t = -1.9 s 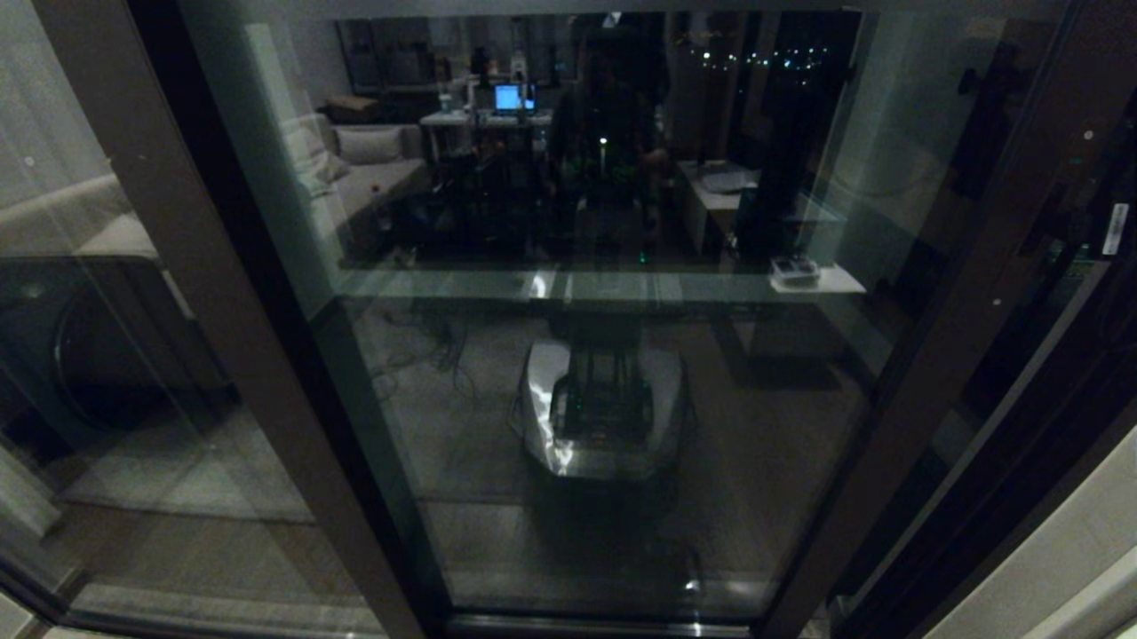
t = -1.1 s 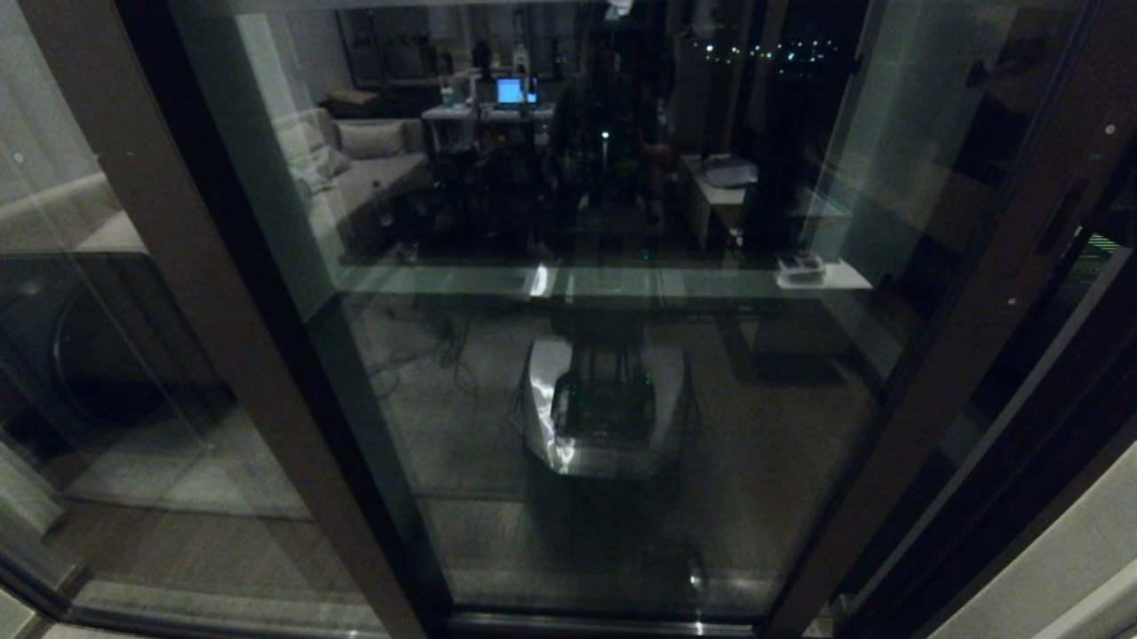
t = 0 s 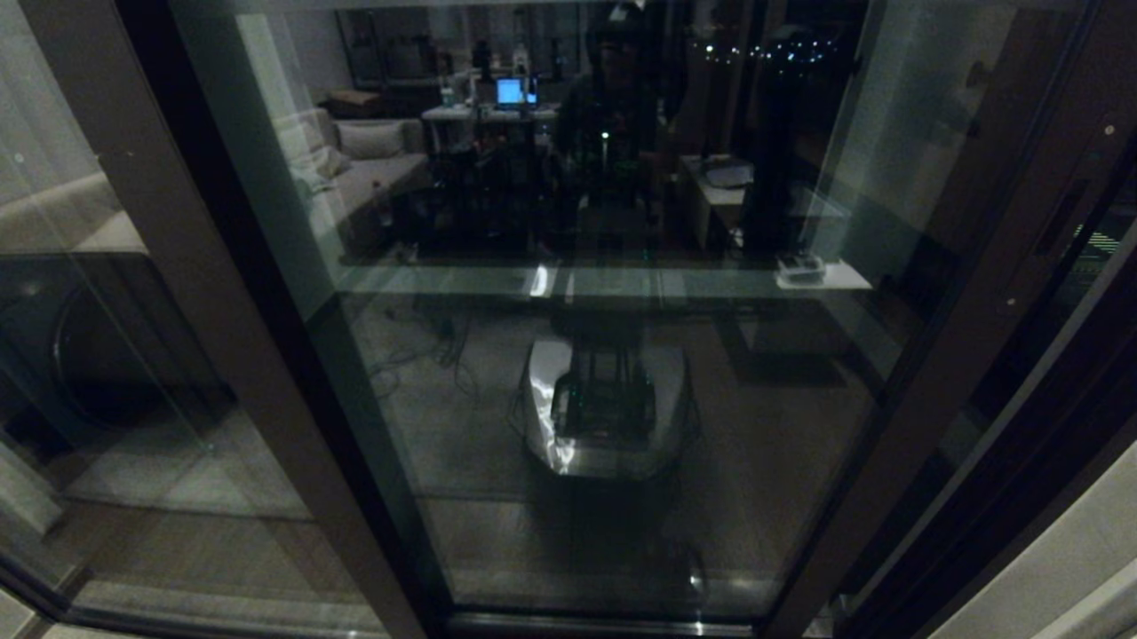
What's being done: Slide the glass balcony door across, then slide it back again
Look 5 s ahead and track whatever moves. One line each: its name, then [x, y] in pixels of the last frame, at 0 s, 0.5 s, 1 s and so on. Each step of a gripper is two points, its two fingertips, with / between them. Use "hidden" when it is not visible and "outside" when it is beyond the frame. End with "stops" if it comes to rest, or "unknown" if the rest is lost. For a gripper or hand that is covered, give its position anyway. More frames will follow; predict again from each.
robot's right gripper: outside outside outside outside [1054, 218]/[1059, 219] [1067, 230]/[1072, 230] [1047, 219]/[1052, 219] [1039, 216]/[1044, 216] stops

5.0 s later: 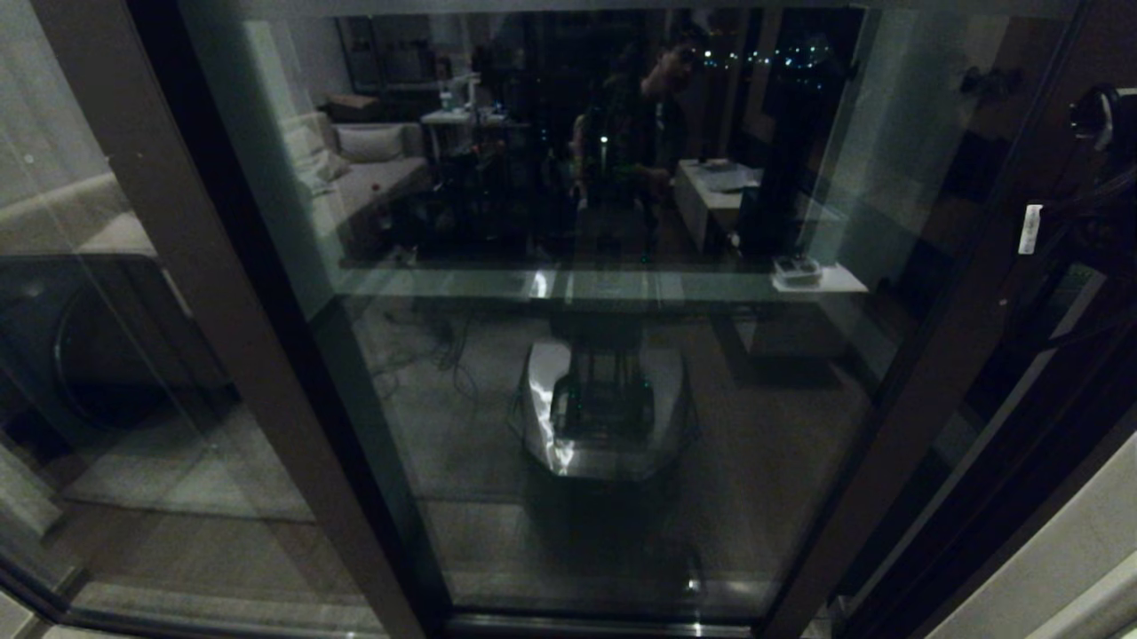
dark-framed sliding glass door: [600, 295] [605, 296] [617, 297] [630, 298] [644, 299] [660, 301] [673, 302] [682, 302] [691, 303] stops
robot's right gripper: [1040, 208]/[1044, 208] [1055, 209]/[1060, 209] [1072, 205]/[1077, 205] [1088, 202]/[1092, 202] [1103, 194]/[1108, 194] [1119, 196]/[1123, 196] [1134, 198]/outside outside outside outside outside

